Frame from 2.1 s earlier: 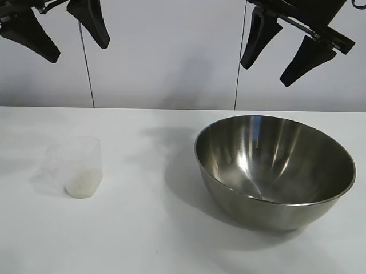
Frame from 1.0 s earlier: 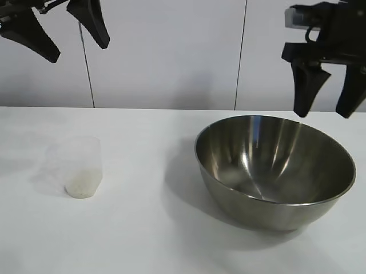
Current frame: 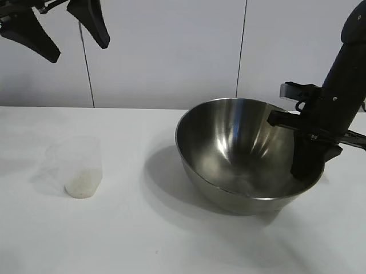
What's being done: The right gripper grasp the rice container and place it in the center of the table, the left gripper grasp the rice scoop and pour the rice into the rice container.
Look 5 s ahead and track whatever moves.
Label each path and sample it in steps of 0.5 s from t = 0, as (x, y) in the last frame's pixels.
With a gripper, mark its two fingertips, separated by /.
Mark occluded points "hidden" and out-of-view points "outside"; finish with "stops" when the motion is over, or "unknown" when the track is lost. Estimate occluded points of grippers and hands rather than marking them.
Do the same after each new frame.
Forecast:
stainless steel bowl: (250, 156) (237, 115) (189, 136) (181, 160) (180, 162) (176, 165) (173, 166) stops
left gripper: (55, 60)/(105, 47) (55, 60)/(105, 47) (55, 60)/(105, 47) (55, 60)/(105, 47) (55, 60)/(105, 47) (55, 60)/(105, 47) (55, 60)/(105, 47) (55, 60)/(105, 47) (55, 60)/(105, 47) (56, 60)/(105, 46) (59, 53)/(108, 39)
right gripper: (299, 176)/(309, 174) (287, 140)/(296, 138) (246, 156)/(255, 152) (238, 178)/(246, 174) (236, 181)/(244, 179) (236, 169)/(257, 174) (239, 150)/(278, 161) (269, 105)/(315, 120) (279, 70)/(325, 87) stops

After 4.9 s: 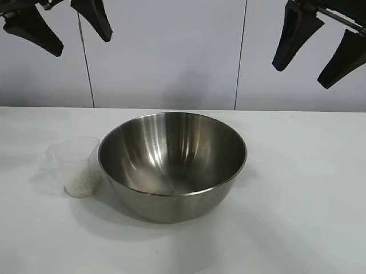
left gripper: (59, 54)/(108, 40) (59, 50)/(108, 37) (56, 46)/(104, 37) (14, 77)/(65, 70) (1, 116)/(29, 107) (0, 134)/(19, 123) (25, 200)/(41, 171) (34, 216)/(45, 189) (50, 212)/(56, 187) (42, 192)/(50, 172) (50, 183)/(62, 168)
right gripper: (278, 69)/(325, 87) (277, 69)/(324, 86) (275, 66)/(321, 83) (276, 66)/(321, 82) (277, 67)/(321, 83) (277, 67)/(321, 83) (275, 65)/(320, 82) stops

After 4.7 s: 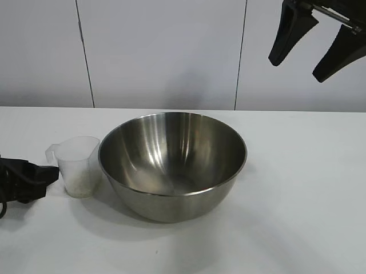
clear plastic rice scoop: (77, 166) (81, 166) (85, 166) (82, 157) (82, 128) (105, 84) (138, 98) (151, 103) (142, 100) (133, 88) (122, 63)
left gripper: (45, 190)/(58, 173) (54, 177)/(65, 164) (62, 165)/(72, 155) (60, 157)/(66, 147) (60, 131)/(64, 119) (77, 89)/(86, 65) (114, 119)/(121, 79) (132, 121)/(146, 90) (140, 105)/(160, 83) (137, 93)/(149, 77) (136, 65)/(133, 57)
right gripper: (274, 64)/(319, 81) (274, 64)/(319, 81) (274, 64)/(319, 81) (274, 64)/(319, 81) (274, 63)/(318, 80) (271, 60)/(314, 77) stops

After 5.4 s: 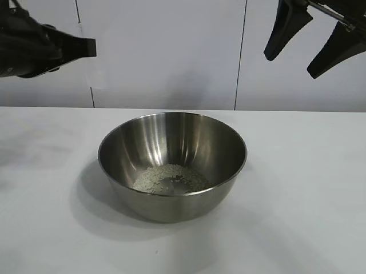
clear plastic rice scoop: (89, 56) (77, 113) (68, 149) (61, 167) stops
left gripper: (95, 49)/(88, 45) (62, 115)/(55, 106) (56, 153)/(48, 138) (45, 176)/(40, 158) (15, 217)/(20, 196) outside (18, 104)/(9, 87) (21, 91)/(26, 69) (13, 92)/(44, 86) (25, 84)/(56, 78) (20, 96)/(62, 87)
right gripper: (269, 59)/(312, 77) (269, 59)/(312, 77) (269, 58)/(312, 76) (268, 58)/(312, 75) (268, 56)/(311, 74) (267, 55)/(310, 73) (265, 50)/(307, 67) (262, 33)/(302, 50) (261, 20)/(300, 36) (261, 24)/(300, 40) (264, 47)/(306, 65)

